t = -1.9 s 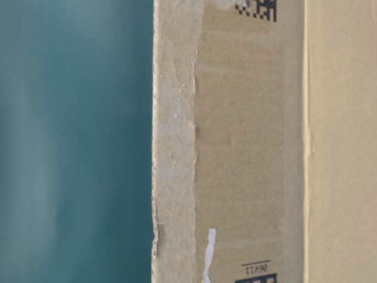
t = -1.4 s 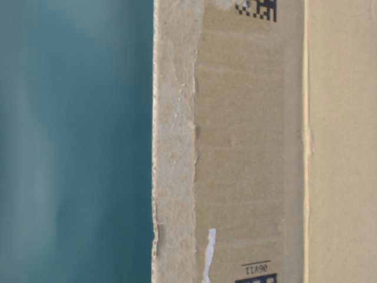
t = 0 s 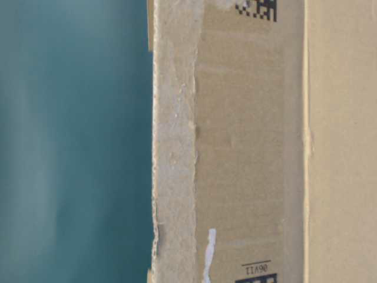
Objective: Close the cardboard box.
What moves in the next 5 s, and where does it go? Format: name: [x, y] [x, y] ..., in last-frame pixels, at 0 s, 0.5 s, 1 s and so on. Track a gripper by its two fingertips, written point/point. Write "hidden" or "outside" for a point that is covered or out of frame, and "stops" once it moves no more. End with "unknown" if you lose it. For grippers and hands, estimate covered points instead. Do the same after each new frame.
cardboard box: [265, 141] [265, 141] [265, 141] [265, 141] [265, 141] [265, 141] [265, 141] [265, 141] [271, 142] [280, 142] [288, 144]
left gripper: outside [183, 259]/[183, 259] [221, 215]/[221, 215] [209, 148]/[209, 148] [225, 121]/[225, 121] [235, 106]/[235, 106] [237, 106]/[237, 106] stops
right gripper: outside [191, 56]/[191, 56] [227, 74]/[227, 74] [227, 74]/[227, 74] [227, 74]/[227, 74] [215, 66]/[215, 66] outside outside outside outside [244, 41]/[236, 45]

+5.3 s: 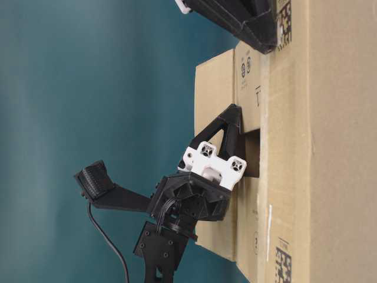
cardboard box: [292, 145] [283, 146] [283, 146] [283, 146] [280, 146] [276, 146] [280, 146] [297, 144] [306, 143] stops
left gripper: [239, 107]/[235, 105] [144, 120]/[139, 117] [127, 149]/[124, 146] [177, 163]/[175, 160] [184, 173]/[182, 169] [171, 181]/[169, 177] [179, 196]/[177, 193] [224, 215]/[221, 210] [248, 221]/[244, 217] stops
right gripper: [274, 49]/[266, 54] [274, 50]/[265, 55] [274, 52]/[264, 57] [274, 53]/[264, 58] [274, 53]/[264, 58] [274, 54]/[264, 58] [274, 54]/[264, 58] [274, 54]/[264, 59] [270, 55]/[261, 60] [258, 58]/[249, 62] [252, 55]/[243, 60]

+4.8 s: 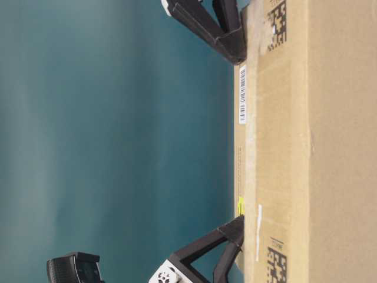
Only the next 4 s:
left gripper: [249, 219]/[244, 215] [251, 222]/[245, 217] [245, 230]/[237, 225] [233, 245]/[222, 240] [259, 241]/[248, 237] stops
right gripper: [245, 60]/[236, 64] [259, 50]/[251, 55] stops

